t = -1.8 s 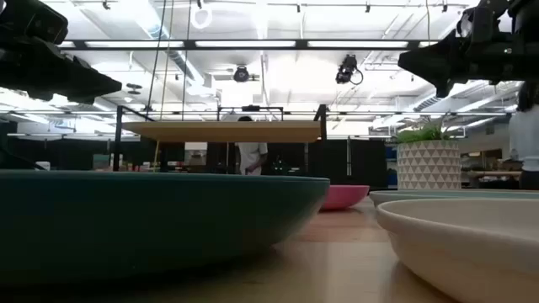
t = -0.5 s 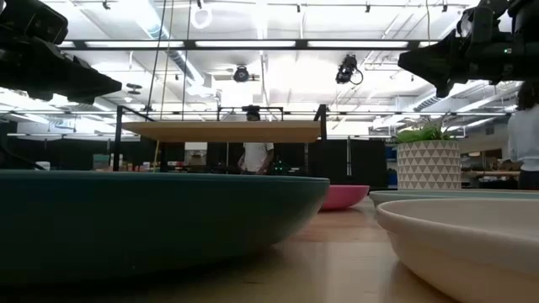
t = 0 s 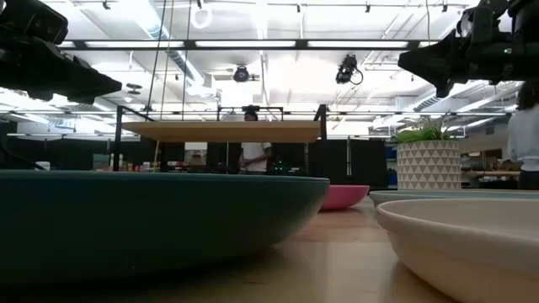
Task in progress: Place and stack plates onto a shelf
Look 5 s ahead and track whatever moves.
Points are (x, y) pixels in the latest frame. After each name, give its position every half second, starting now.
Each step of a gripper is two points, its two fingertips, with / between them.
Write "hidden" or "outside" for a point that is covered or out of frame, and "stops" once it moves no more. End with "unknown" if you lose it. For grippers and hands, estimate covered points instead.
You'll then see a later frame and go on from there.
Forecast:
salmon plate: hidden hidden hidden hidden hidden hidden hidden hidden hidden (473, 199) (451, 162)
robot's left gripper: (121, 87)/(111, 83) (121, 87)/(111, 83) (125, 80)/(117, 87) (107, 56)/(90, 44) (121, 33)/(109, 19) outside (141, 24)/(128, 5) outside outside outside (125, 3)/outside
robot's right gripper: (398, 59)/(397, 64) (398, 59)/(397, 64) (398, 59)/(397, 64) (400, 47)/(399, 53) (396, 46)/(394, 53) (389, 126)/(389, 127) (414, 161)/(410, 159) (436, 185)/(428, 183) (437, 197)/(430, 195) (436, 195)/(436, 195) (430, 159)/(429, 159)

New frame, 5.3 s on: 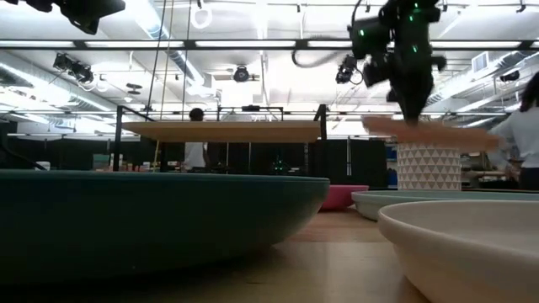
salmon plate: (431, 135) (317, 54) (289, 81) (273, 106) (271, 111) (268, 116) stops
pale grey-green plate: (459, 209) (459, 209) (459, 209) (459, 209) (459, 209) (459, 209) (459, 209) (459, 209) (459, 209) (462, 208) (463, 195)
robot's left gripper: (125, 4)/outside (125, 5)/outside (124, 11)/outside (121, 23)/(102, 2) (122, 23)/(102, 2) (120, 32)/(101, 12) (117, 41)/(98, 22) stops
robot's right gripper: (411, 126)/(411, 126) (329, 70)/(330, 70) (290, 88)/(290, 89) (298, 112)/(299, 113) (303, 108)/(306, 111) (306, 68)/(307, 71) (319, 92)/(317, 96) (412, 165)/(407, 166) (438, 195)/(430, 194) (434, 203)/(432, 202) (431, 194)/(431, 194)

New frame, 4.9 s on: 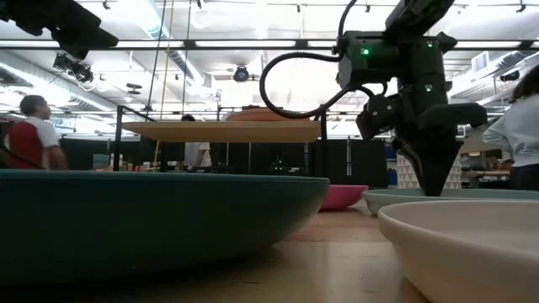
pale grey-green plate: (466, 206) (446, 120) (390, 116) (333, 113) (276, 110) (266, 112) stops
robot's left gripper: (118, 42)/(100, 24) (118, 42)/(100, 24) (118, 42)/(100, 23) (117, 42)/(100, 23) (117, 42)/(100, 23) (117, 43)/(99, 24) (110, 51)/(87, 31) (98, 81)/(64, 59) outside outside outside
robot's right gripper: (431, 199)/(431, 198) (402, 132)/(402, 133) (317, 79)/(318, 80) (292, 88)/(292, 88) (291, 108)/(292, 109) (291, 85)/(293, 87) (291, 84)/(291, 86) (312, 116)/(312, 117) (334, 125)/(334, 126) (334, 137)/(334, 136) (330, 131)/(331, 130)

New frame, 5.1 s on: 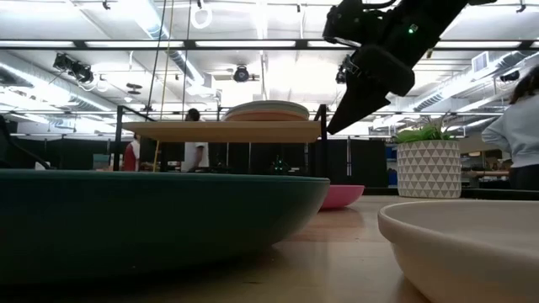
orange plate: hidden hidden hidden hidden (34, 58) (163, 26) (188, 52) (175, 97) (184, 110) stops
robot's left gripper: outside outside outside outside outside outside (174, 49)/(173, 49) (154, 92)/(153, 93) (162, 109)/(160, 110) stops
robot's right gripper: (331, 131)/(331, 129) (322, 121)/(323, 120) (320, 120)/(320, 118) (320, 119)/(320, 118) (321, 121)/(321, 120) (324, 120)/(324, 119) (321, 115)/(321, 115) (314, 108)/(314, 108) (313, 107)/(314, 107) stops

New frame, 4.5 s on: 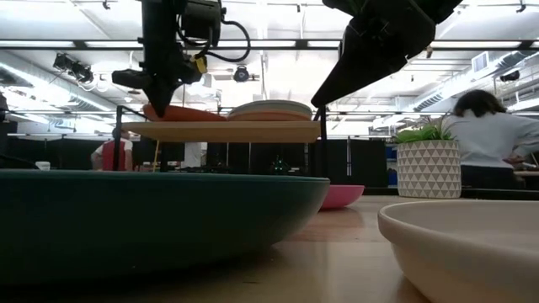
dark green plate: (118, 224) (118, 224) (118, 224) (118, 224) (118, 224) (118, 224) (112, 221) (105, 217) (98, 214) (114, 77) (163, 23)
robot's left gripper: (162, 116)/(161, 117) (163, 113)/(161, 113) (162, 106)/(160, 106) (161, 95)/(152, 97) (161, 58)/(151, 56) (47, 20)/outside outside outside outside outside (127, 0)/(125, 0)
robot's right gripper: (315, 104)/(315, 105) (314, 103)/(314, 103) (314, 103)/(314, 103) (314, 103)/(314, 103) (319, 106)/(319, 106) (338, 108)/(337, 109) stops

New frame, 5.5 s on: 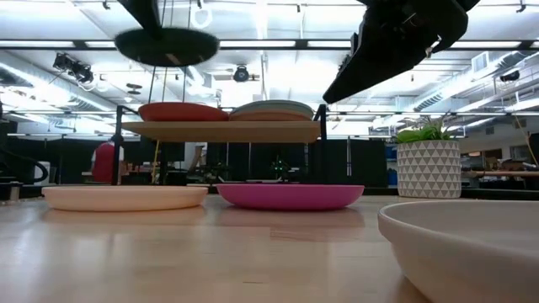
dark green plate: (167, 47) (173, 67) (179, 88) (184, 108) stops
light peach plate: (125, 198) (125, 198) (125, 198) (125, 198) (125, 198) (125, 198) (125, 198) (138, 167) (151, 136) (223, 34) (267, 72)
robot's left gripper: (161, 42)/(161, 42) (180, 84)/(179, 84) (187, 89)/(186, 89) (193, 62)/(190, 60) (133, 83)/(122, 71) (96, 159)/(80, 157) (117, 182)/(102, 192) (112, 203)/(103, 210) (111, 156)/(110, 156) (223, 11)/(222, 11) (265, 61)/(265, 61)
robot's right gripper: (328, 101)/(328, 101) (335, 114)/(334, 113) (333, 115)/(332, 115) (333, 114)/(332, 114) (333, 114)/(332, 114) (325, 110)/(324, 110) (326, 110)/(325, 110) (326, 110)/(325, 110) (326, 110)/(325, 110) (341, 113)/(339, 113) (359, 136)/(358, 134)

